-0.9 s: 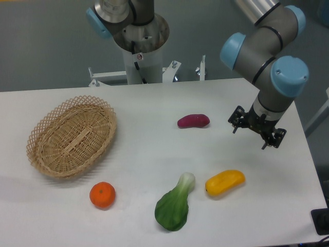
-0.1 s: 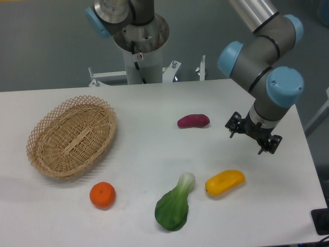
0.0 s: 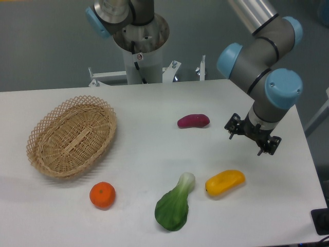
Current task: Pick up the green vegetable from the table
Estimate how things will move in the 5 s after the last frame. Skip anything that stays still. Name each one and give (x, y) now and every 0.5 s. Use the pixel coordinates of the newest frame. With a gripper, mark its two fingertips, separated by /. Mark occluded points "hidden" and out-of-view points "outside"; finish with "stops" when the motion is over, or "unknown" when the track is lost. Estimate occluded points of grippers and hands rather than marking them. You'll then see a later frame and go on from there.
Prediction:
green bok choy: (174, 205) (174, 205) (174, 205) (174, 205) (174, 205) (174, 205) (176, 206) (177, 207) (182, 205) (187, 203) (198, 193)
gripper: (258, 152)/(233, 137) (256, 155)/(230, 142) (248, 160)/(221, 148) (226, 179)/(199, 167) (209, 191)/(183, 179) (197, 196)/(172, 183) (196, 200)/(171, 188) (190, 198)/(178, 192) (189, 196)/(185, 194) (192, 194)/(189, 192) (205, 186)/(201, 185)

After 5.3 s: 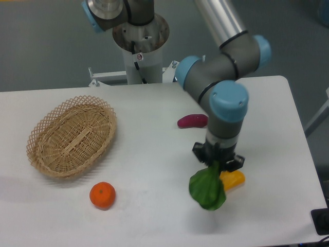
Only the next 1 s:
green bok choy: (209, 182) (232, 168) (250, 160)
gripper: (218, 170)/(213, 169) (241, 157)/(236, 155) (257, 149)/(252, 147)

